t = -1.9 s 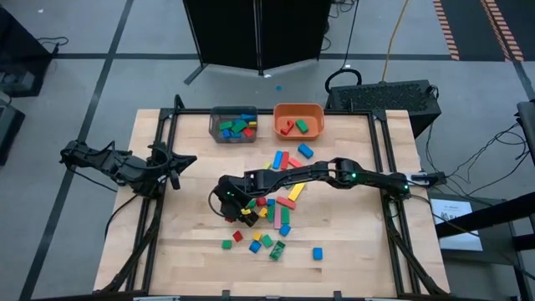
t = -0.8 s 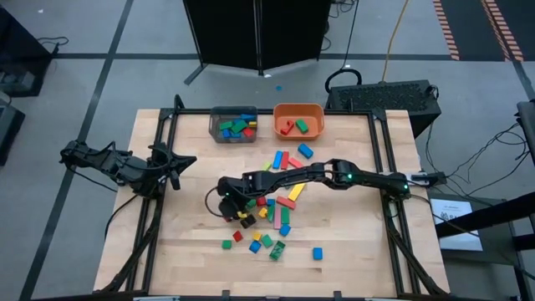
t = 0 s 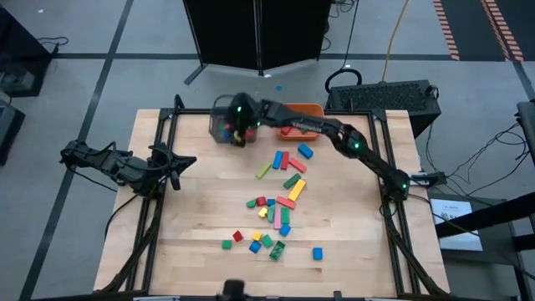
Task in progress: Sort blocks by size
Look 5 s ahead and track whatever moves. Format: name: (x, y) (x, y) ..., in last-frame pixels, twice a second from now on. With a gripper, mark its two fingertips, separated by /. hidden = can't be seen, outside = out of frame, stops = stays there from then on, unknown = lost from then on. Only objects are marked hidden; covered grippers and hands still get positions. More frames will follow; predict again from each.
red cube: (237, 237) (237, 237) (237, 237) (237, 237) (237, 237) (237, 238) (237, 239) hidden (262, 223) hidden hidden
robot's right gripper: (227, 128)/(228, 122) (234, 123)/(239, 112) (227, 199)/(223, 187) (230, 230)/(223, 218) (233, 240)/(227, 227) (236, 246)/(231, 233) (238, 241)/(235, 231) (239, 231)/(238, 230) (256, 206)/(254, 200) (264, 232)/(254, 217) (267, 236)/(261, 221)

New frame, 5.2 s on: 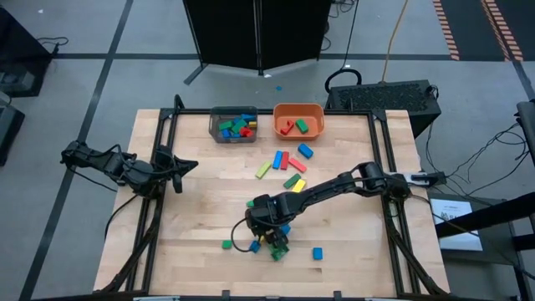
red cube: hidden hidden (269, 213) hidden hidden hidden hidden hidden (241, 133) stops
robot's right gripper: (268, 234)/(262, 218) (273, 224)/(269, 209) (274, 217)/(275, 201) (272, 216)/(277, 201) (275, 210)/(276, 204) (261, 197)/(263, 192) (238, 124)/(242, 120) (238, 125)/(245, 117) (243, 168)/(245, 157) (259, 198)/(257, 184) (265, 195)/(264, 186)

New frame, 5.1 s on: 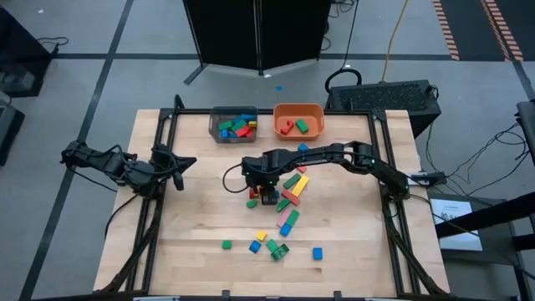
small yellow block: (260, 191) hidden hidden hidden (230, 129) stops
small green block: (251, 204) (251, 204) (251, 204) (251, 204) (251, 204) hidden hidden hidden (233, 129) stops
robot's right gripper: (263, 193)/(262, 187) (256, 190)/(256, 186) (233, 128)/(234, 124) (233, 117)/(238, 111) (235, 147)/(237, 138) (245, 205)/(241, 195) (252, 209)/(249, 200) (243, 193)/(241, 190) (230, 121)/(232, 118) (232, 122)/(238, 112) (263, 173)/(259, 164)

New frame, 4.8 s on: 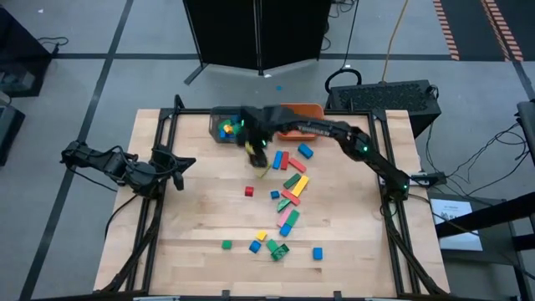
long lime block: (263, 170) hidden hidden hidden hidden (295, 118) stops
robot's right gripper: (249, 161)/(248, 151) (262, 177)/(257, 167) (267, 172)/(264, 166) (254, 155)/(254, 152) (289, 115)/(290, 112) (287, 127)/(291, 115) (261, 178)/(254, 168) (255, 190)/(244, 183) (252, 194)/(241, 188) (251, 192)/(246, 188) (234, 139)/(233, 134)

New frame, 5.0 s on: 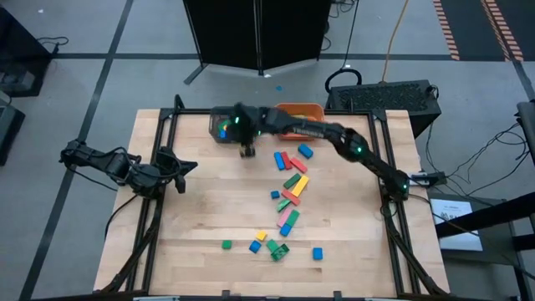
robot's right gripper: (234, 139)/(233, 134) (234, 122)/(238, 110) (228, 164)/(228, 151) (222, 229)/(217, 215) (231, 246)/(219, 237) (229, 252)/(217, 245) (230, 252)/(219, 247) (227, 250)/(226, 249) (221, 223)/(221, 223) (218, 149)/(218, 148) (228, 120)/(230, 115)

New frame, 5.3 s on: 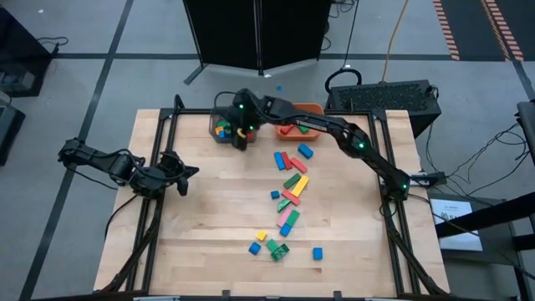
robot's right gripper: (225, 139)/(227, 132) (267, 232)/(262, 226) (308, 233)/(304, 225) (314, 204)/(314, 195) (318, 248)/(318, 238) (315, 262)/(312, 242) (319, 261)/(317, 241) (317, 259)/(315, 238) (318, 259)/(316, 238) (314, 261)/(314, 241) (316, 255)/(316, 240)

